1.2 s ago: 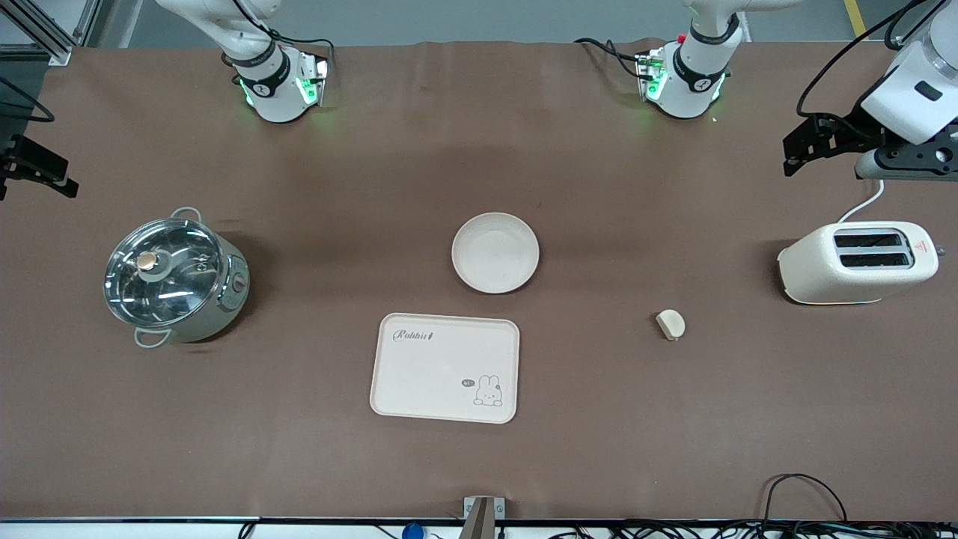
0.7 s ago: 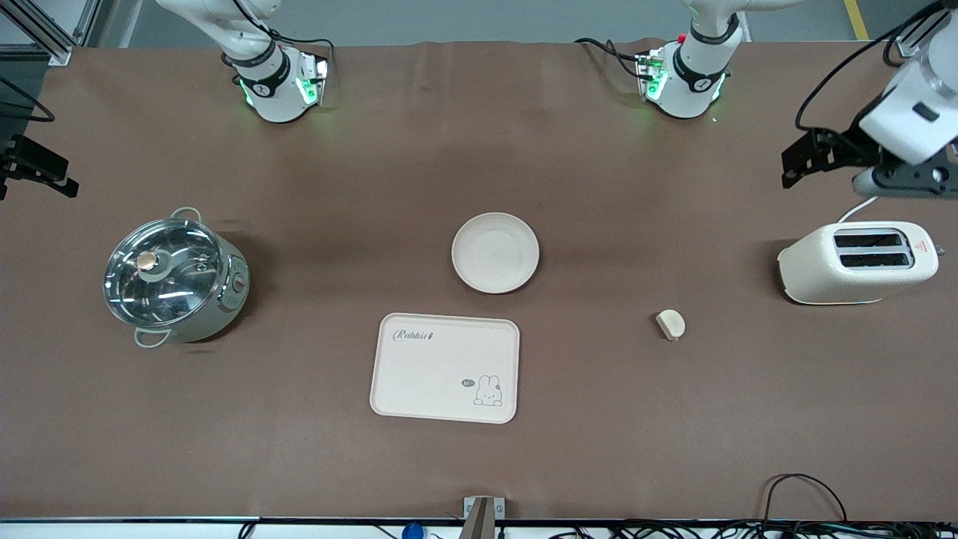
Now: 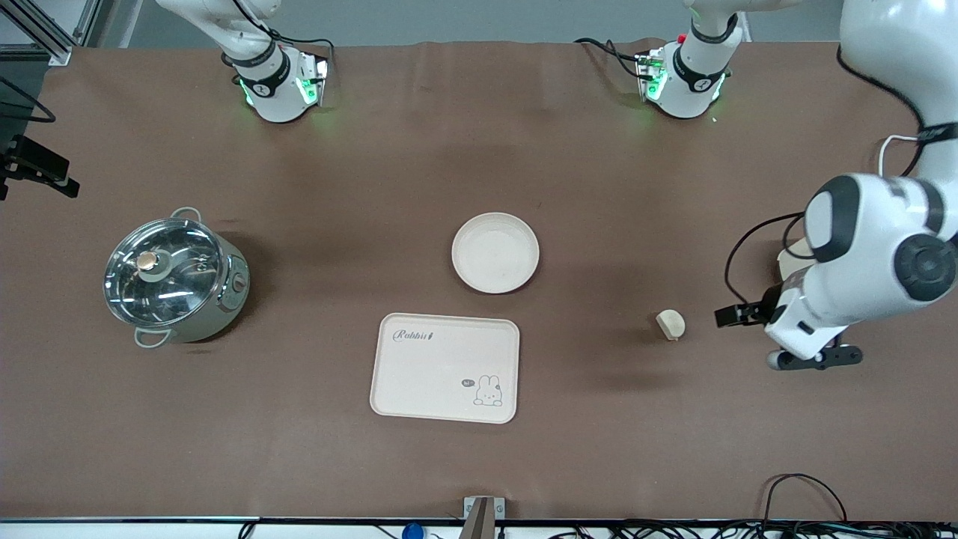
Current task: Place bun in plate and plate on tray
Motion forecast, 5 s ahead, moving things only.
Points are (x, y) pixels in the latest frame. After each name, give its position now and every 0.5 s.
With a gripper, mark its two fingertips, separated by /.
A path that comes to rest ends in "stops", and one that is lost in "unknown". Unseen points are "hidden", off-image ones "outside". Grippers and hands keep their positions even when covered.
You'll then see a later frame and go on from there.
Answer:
small cream bun: (671, 323) (671, 323) (671, 323) (664, 323) (652, 322) (564, 293) hidden hidden hidden (517, 236) (520, 250)
robot's left gripper: (721, 321)/(768, 317) (688, 338)/(726, 330) (666, 339)/(696, 327) (659, 336)/(681, 325) (650, 330)/(660, 326) (562, 303)/(572, 297) (489, 255)/(501, 247) (480, 263)/(512, 243) (541, 282)/(578, 256) (696, 278)/(745, 254) (772, 240)/(834, 222)
robot's right gripper: (7, 194)/(74, 191) (7, 194)/(74, 191) (7, 194)/(74, 191) (7, 194)/(74, 191) (7, 194)/(74, 191) (7, 194)/(74, 191) (8, 197)/(74, 195) (132, 234)/(186, 222) (306, 274)/(347, 271) (405, 268)/(441, 267) (439, 266)/(464, 265)

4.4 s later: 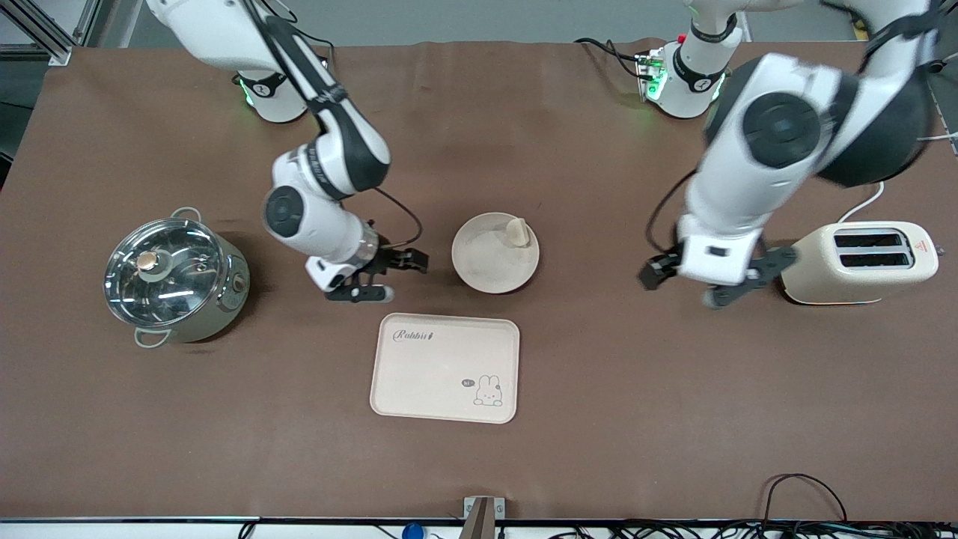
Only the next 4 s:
small cream bun: (516, 232) (520, 247) (523, 262) (519, 276) (473, 331) (470, 358) stops
round cream plate: (495, 252) (497, 257) (499, 262) (491, 277) (444, 336) (442, 365) stops
robot's left gripper: (656, 283)/(701, 256) (770, 250)/(831, 230) (803, 208)/(869, 199) (818, 187)/(884, 181) (822, 176)/(889, 174) (825, 176)/(891, 173) (818, 177)/(884, 175) stops
robot's right gripper: (387, 270)/(425, 269) (435, 265)/(467, 263) (453, 266)/(458, 266) (452, 275)/(454, 275) (394, 333)/(396, 334) (398, 357)/(401, 358) (351, 373)/(382, 378) (213, 361)/(257, 363) (81, 282)/(139, 282)

